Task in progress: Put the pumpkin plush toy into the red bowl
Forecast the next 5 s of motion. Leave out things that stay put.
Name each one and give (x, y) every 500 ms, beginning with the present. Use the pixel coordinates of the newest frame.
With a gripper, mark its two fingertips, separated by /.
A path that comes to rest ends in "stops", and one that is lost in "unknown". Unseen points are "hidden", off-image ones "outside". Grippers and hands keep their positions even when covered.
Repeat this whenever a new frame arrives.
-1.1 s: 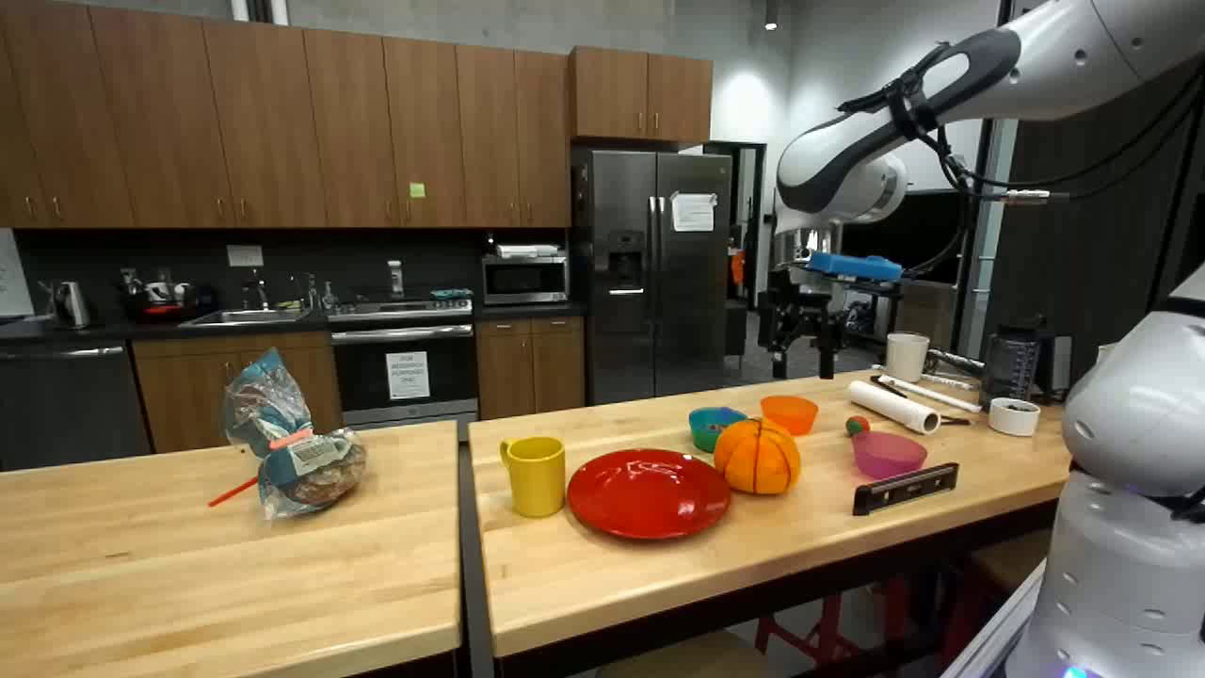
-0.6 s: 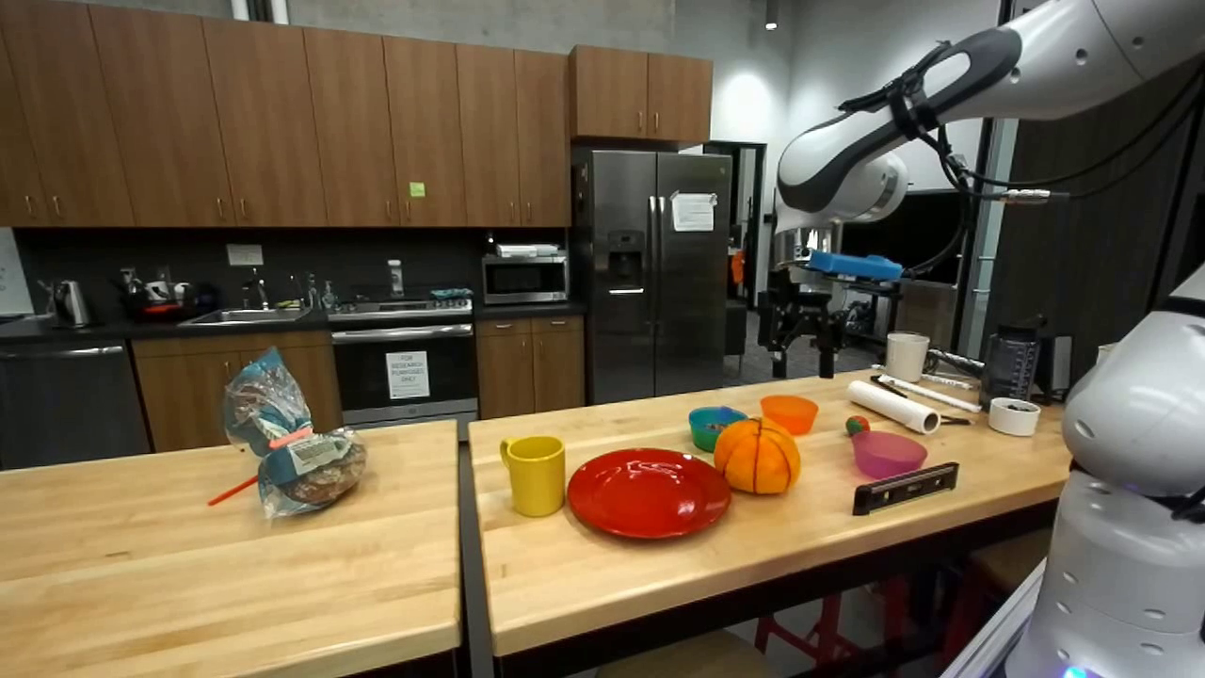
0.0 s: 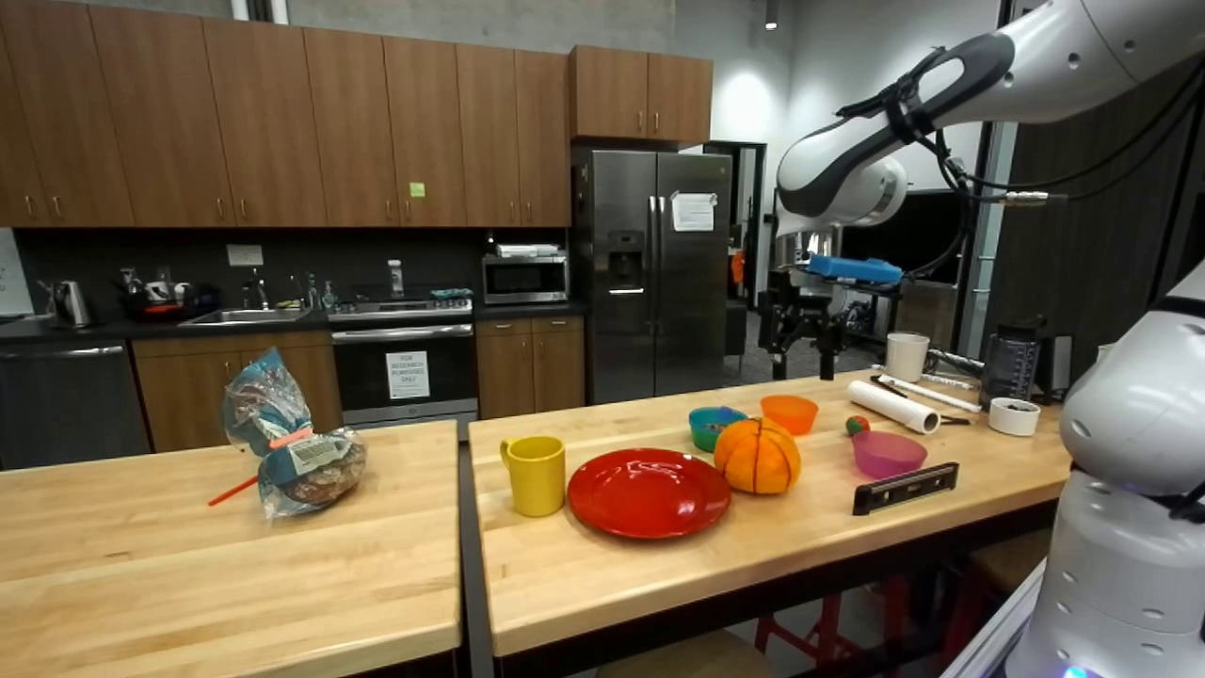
orange pumpkin plush toy: (757, 458) (757, 458) (757, 458) (757, 458) (757, 458) (759, 461) (762, 452) (767, 425) (772, 393) (782, 382) (788, 390)
gripper: (824, 383)/(781, 383) (827, 394)/(785, 396) (834, 401)/(794, 403) (817, 415)/(777, 411) (801, 432)/(761, 430) (786, 448)/(760, 446) (775, 438)/(770, 437) (779, 409)/(775, 408) (784, 376)/(780, 375) (796, 362)/(792, 361) (798, 374)/(794, 373)

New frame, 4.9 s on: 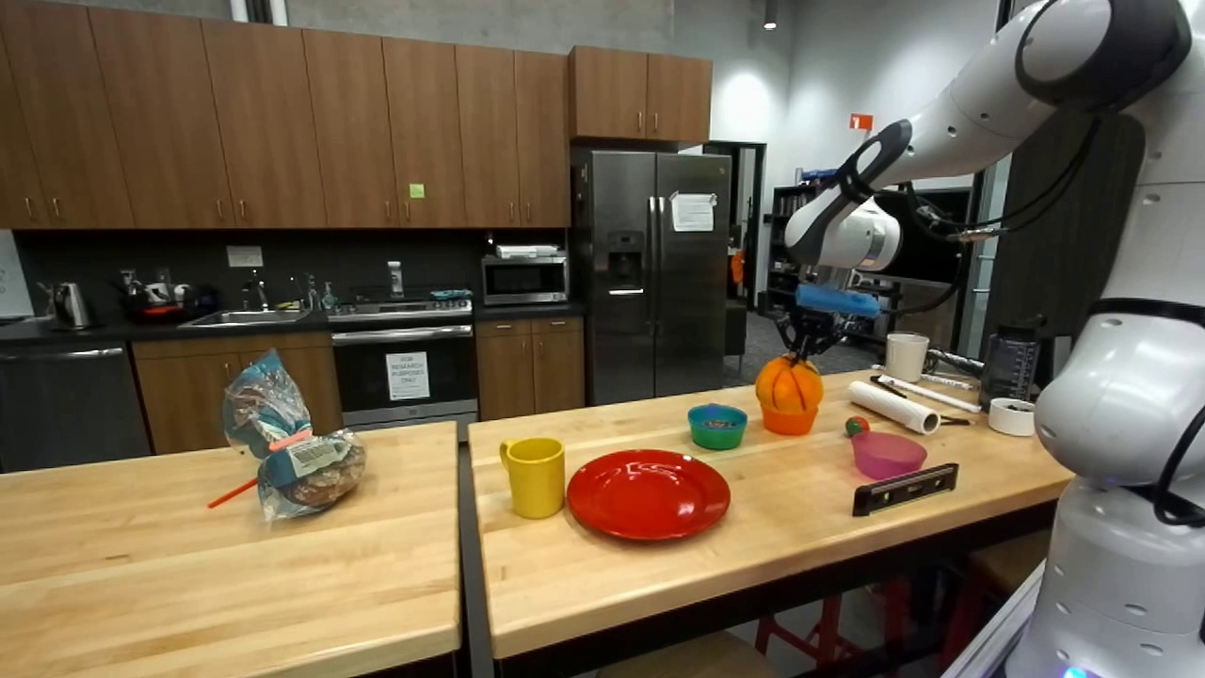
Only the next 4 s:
gripper: (798, 371)/(794, 370) (803, 375)/(788, 372) (811, 364)/(774, 356) (802, 352)/(759, 344) (808, 343)/(765, 338) (817, 373)/(773, 371) (817, 394)/(772, 394) (813, 388)/(769, 387) (804, 376)/(759, 374)

